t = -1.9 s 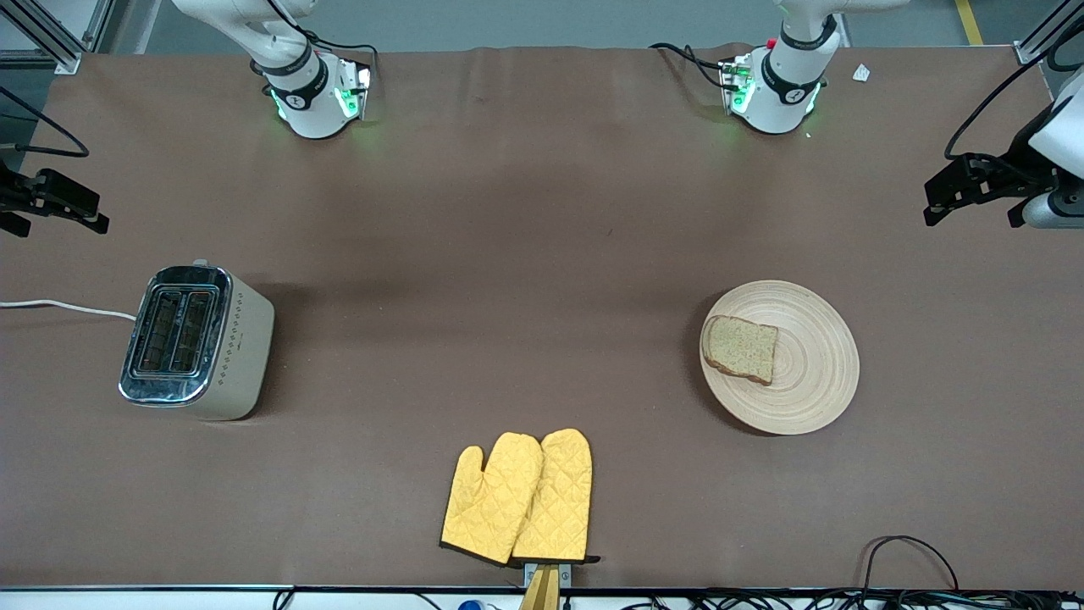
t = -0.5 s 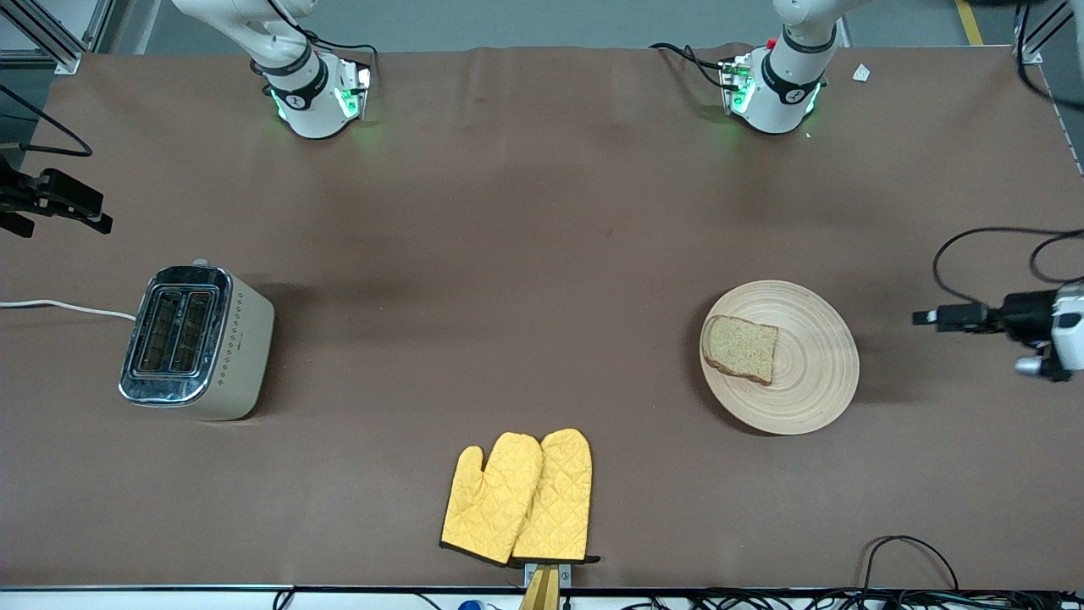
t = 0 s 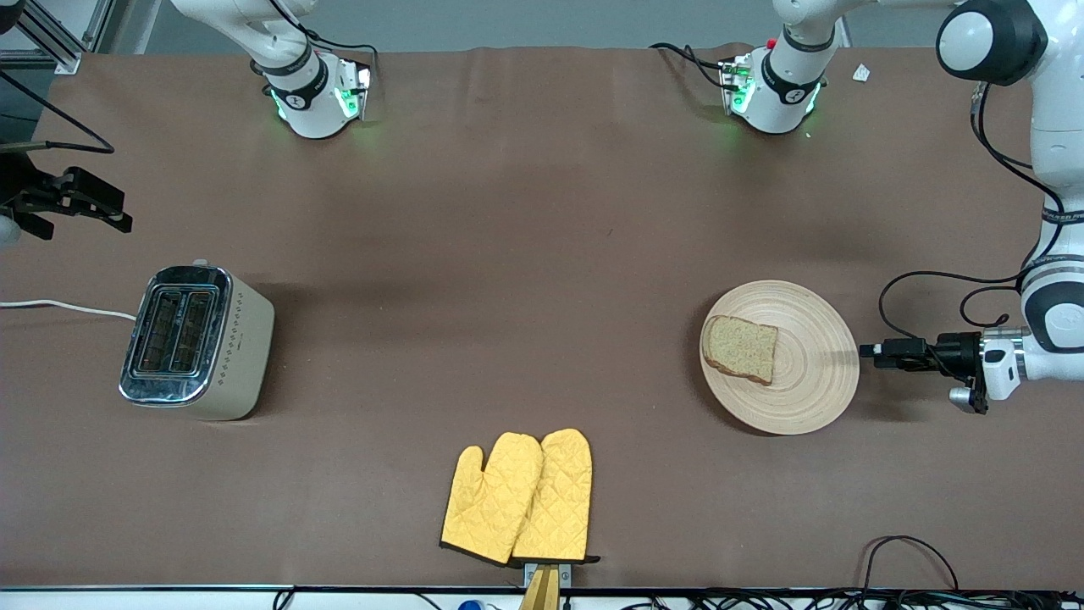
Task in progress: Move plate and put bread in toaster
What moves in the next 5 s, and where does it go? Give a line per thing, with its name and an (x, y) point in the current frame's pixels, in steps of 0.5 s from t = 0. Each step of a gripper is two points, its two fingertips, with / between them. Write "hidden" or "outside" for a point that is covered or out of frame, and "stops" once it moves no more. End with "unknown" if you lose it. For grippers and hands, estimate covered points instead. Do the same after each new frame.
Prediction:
round wooden plate: (779, 356) (779, 356) (771, 354) (666, 350) (534, 340) (432, 317) (424, 316) stops
slice of bread: (742, 349) (742, 349) (732, 342) (631, 335) (504, 323) (404, 308) stops
robot's left gripper: (861, 352)/(874, 362) (834, 357)/(842, 365) (835, 359)/(837, 361) (780, 367)/(781, 368) (592, 356)/(594, 357) (481, 323)/(483, 324) (488, 344)/(503, 350) (618, 376)/(642, 386) (753, 374)/(792, 391) (852, 329)/(915, 344) (935, 261)/(1011, 273)
robot's right gripper: (56, 233)/(128, 227) (55, 233)/(128, 227) (56, 233)/(128, 227) (66, 237)/(137, 229) (149, 297)/(209, 294) (237, 350)/(289, 352) (306, 315)/(349, 324) (341, 284)/(382, 291) (348, 287)/(382, 293) (359, 288)/(388, 292) (363, 288)/(386, 291)

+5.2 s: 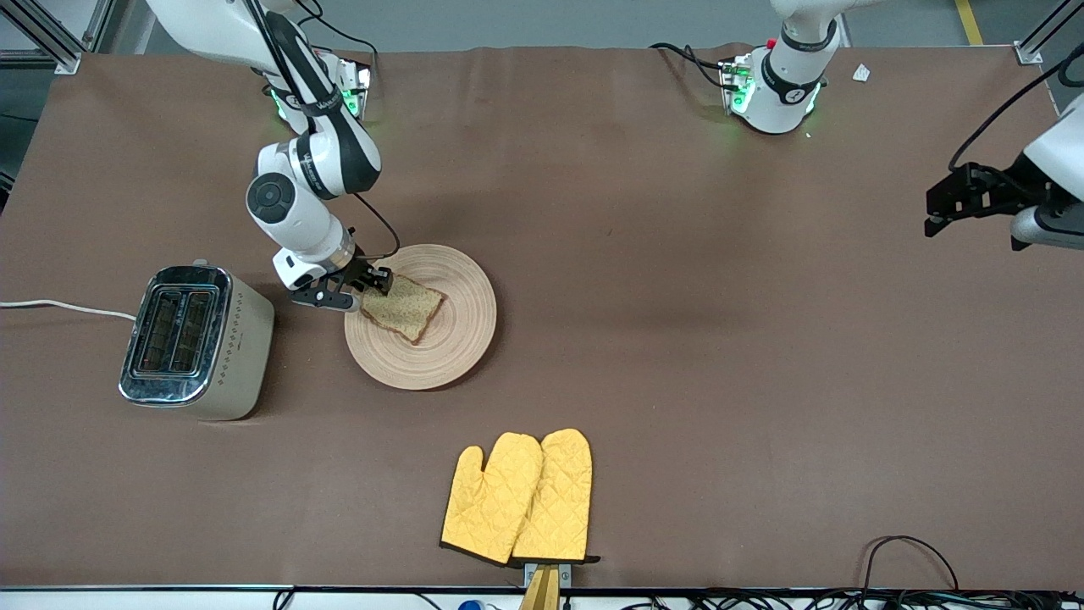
slice of bread: (403, 307) (403, 307) (403, 307) (406, 307) (388, 303) (297, 287) (214, 298) (179, 321) (178, 333) stops
robot's left gripper: (932, 232)/(1011, 245) (941, 219)/(1021, 228) (929, 214)/(1006, 213) (920, 212)/(995, 213) (924, 224)/(999, 224) stops
robot's right gripper: (362, 288)/(385, 292) (362, 290)/(385, 293) (362, 291)/(383, 294) (372, 293)/(374, 293) (373, 287)/(374, 287) (262, 265)/(264, 265) (154, 276)/(157, 276) (109, 305)/(112, 305) (125, 326)/(128, 326) (155, 343)/(189, 342) (149, 321)/(212, 327)

